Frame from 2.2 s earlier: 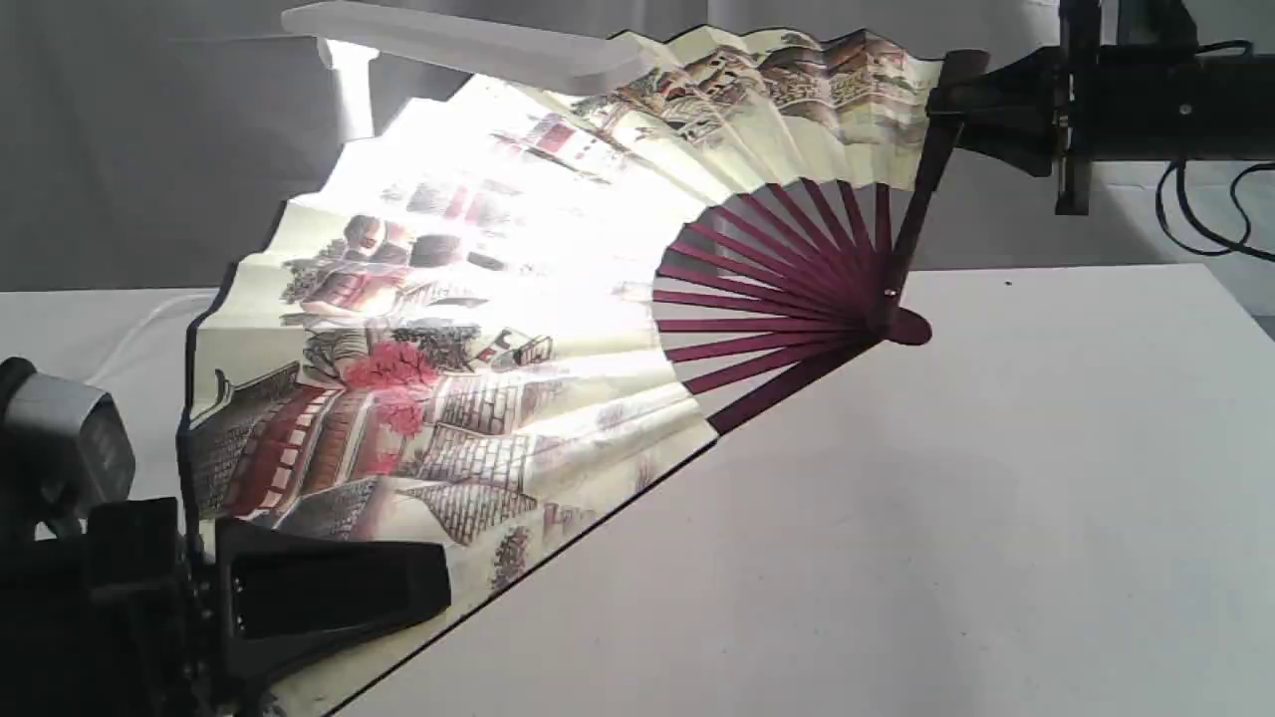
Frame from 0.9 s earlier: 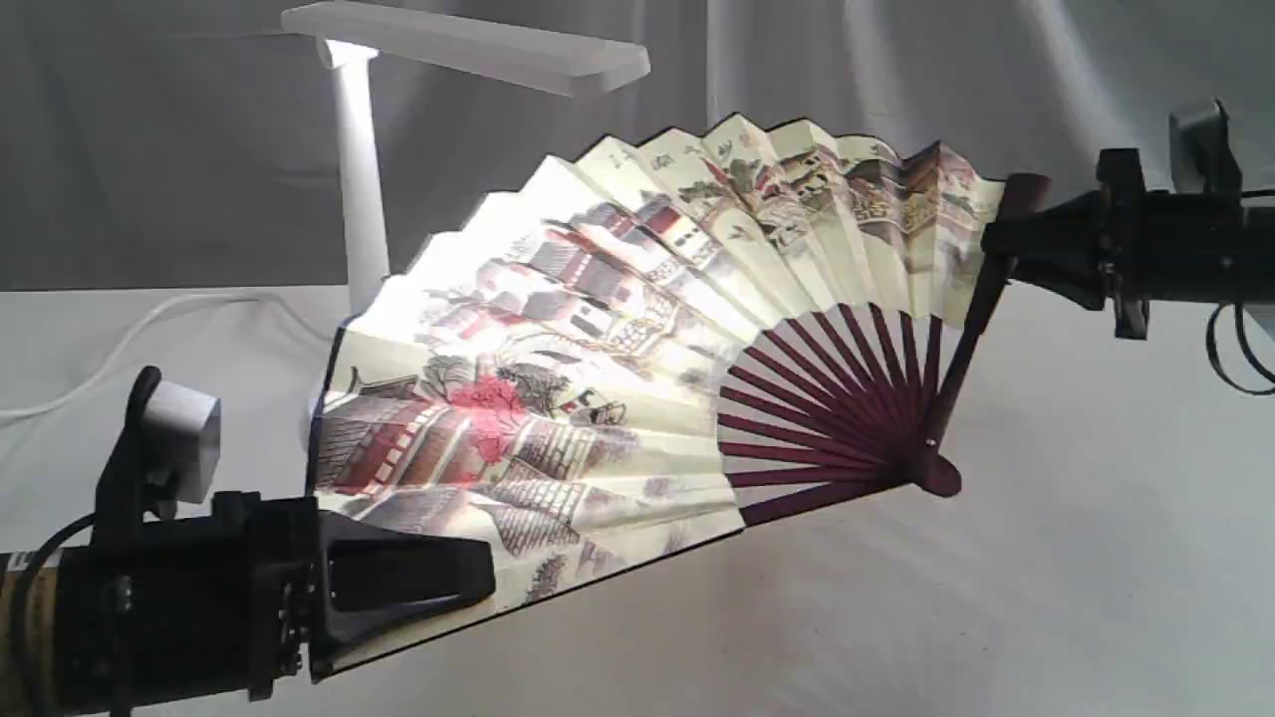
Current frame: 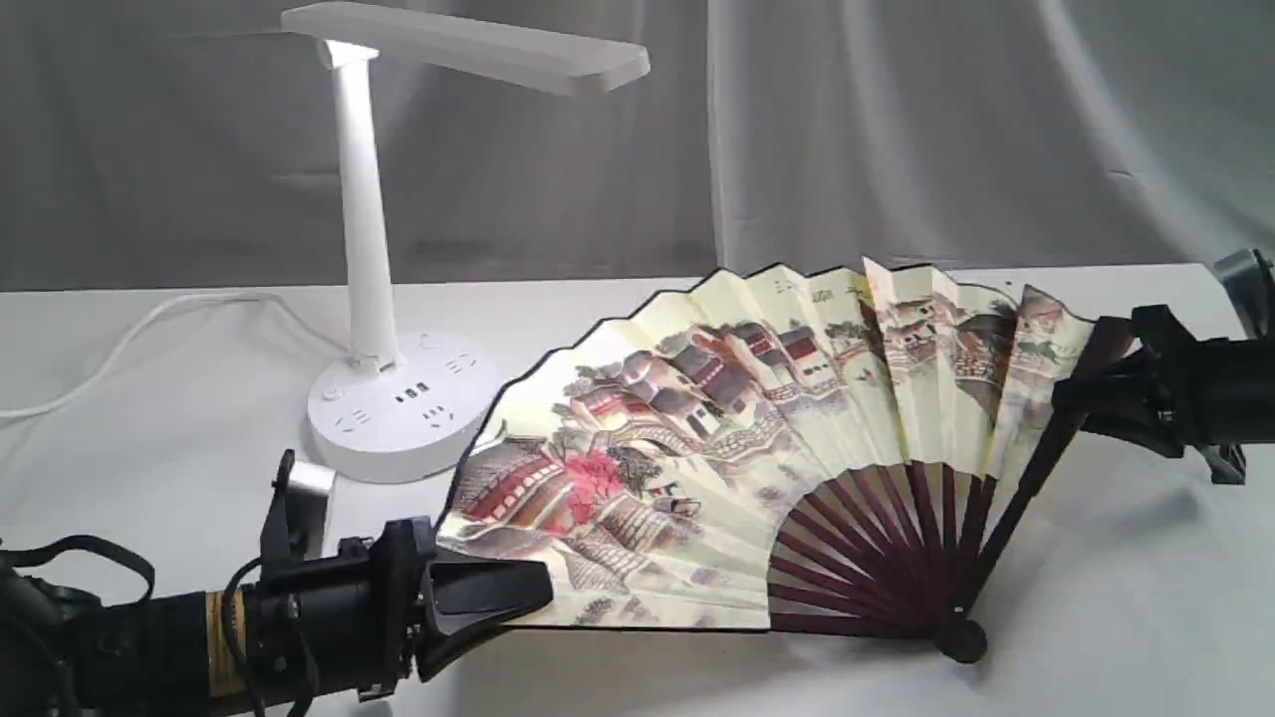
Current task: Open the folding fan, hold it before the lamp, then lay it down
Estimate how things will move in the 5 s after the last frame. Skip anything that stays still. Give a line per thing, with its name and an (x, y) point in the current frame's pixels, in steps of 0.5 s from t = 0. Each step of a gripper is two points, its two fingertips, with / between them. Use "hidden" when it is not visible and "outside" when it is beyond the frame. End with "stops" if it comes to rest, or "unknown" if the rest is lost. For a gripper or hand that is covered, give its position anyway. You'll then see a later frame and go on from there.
painted folding fan: (785, 464) (787, 472) (789, 474) (819, 504) (832, 504) (822, 509) (806, 516) stops
robot's left gripper: (544, 581)/(545, 580) (546, 596)/(547, 594) (546, 597)/(548, 593) (542, 607)/(551, 582) (542, 607)/(551, 582) (475, 616)/(499, 548) (469, 581)/(500, 541) (462, 474)/(469, 471) (391, 448)/(402, 449) (318, 464)/(333, 465) (317, 465)/(332, 466)
robot's right gripper: (1057, 399)/(1067, 413) (1060, 405)/(1070, 419) (1061, 407)/(1071, 421) (1065, 411)/(1076, 425) (1049, 388)/(1098, 441) (1067, 365)/(1153, 416) (1058, 351)/(1136, 399) (1049, 329)/(1103, 370) (1070, 307)/(1071, 307) (982, 259)/(982, 259) (896, 234)/(896, 234)

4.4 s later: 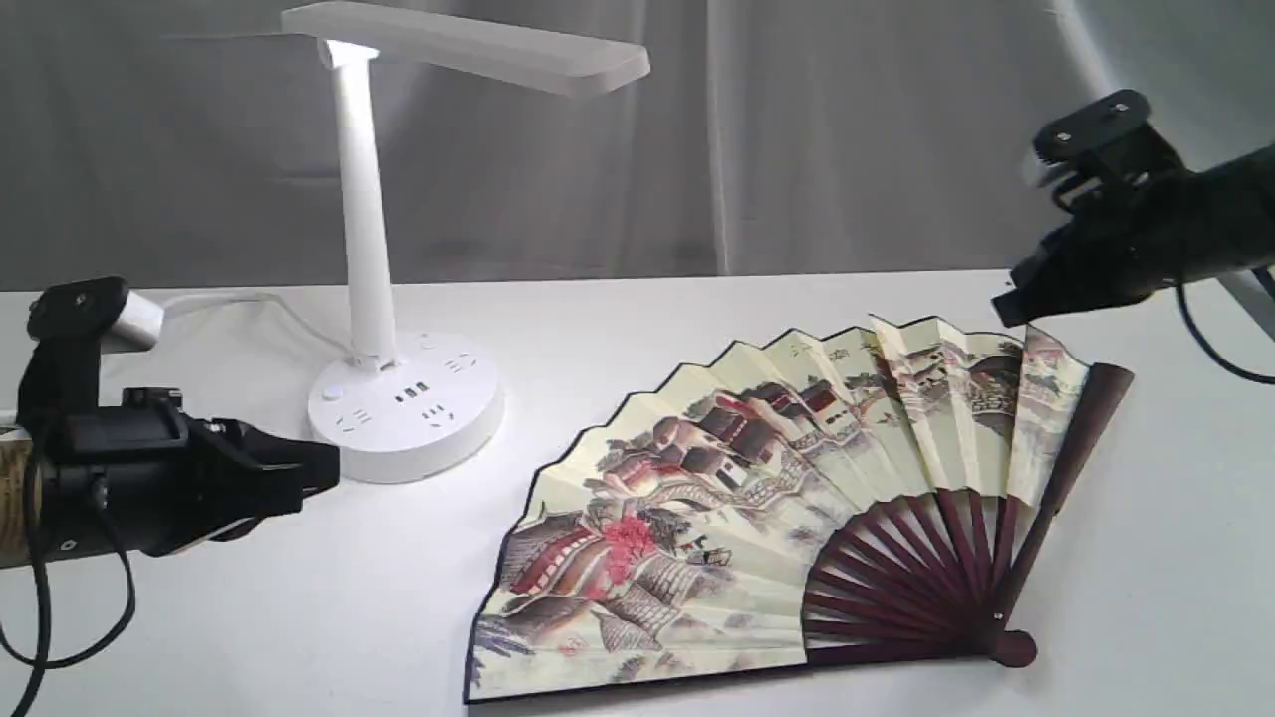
robot's left gripper: (325, 462)/(339, 463) (317, 465)/(332, 466) (317, 465)/(332, 466) (317, 465)/(332, 466) (318, 468)/(333, 469) (318, 468)/(333, 469) (319, 472)/(333, 474) (319, 473)/(334, 475) (319, 473)/(334, 475) (284, 417)/(284, 417) (157, 373)/(157, 373)
robot's right gripper: (1012, 280)/(1012, 280) (894, 239)/(894, 239) (893, 264)/(893, 264) (1022, 287)/(1022, 287) (1034, 217)/(1034, 217) (1235, 229)/(1235, 229) outside outside outside outside outside

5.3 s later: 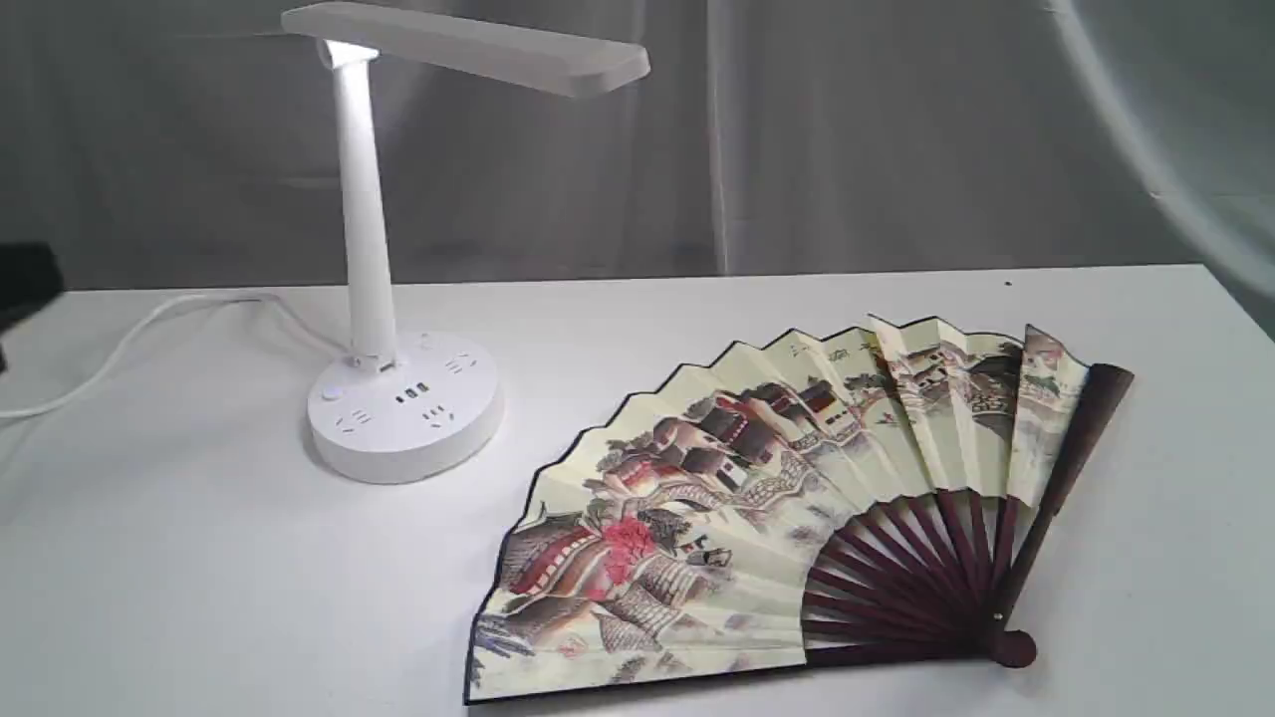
robot's left gripper: (41, 257)/(41, 257) outside outside outside outside outside outside outside stops

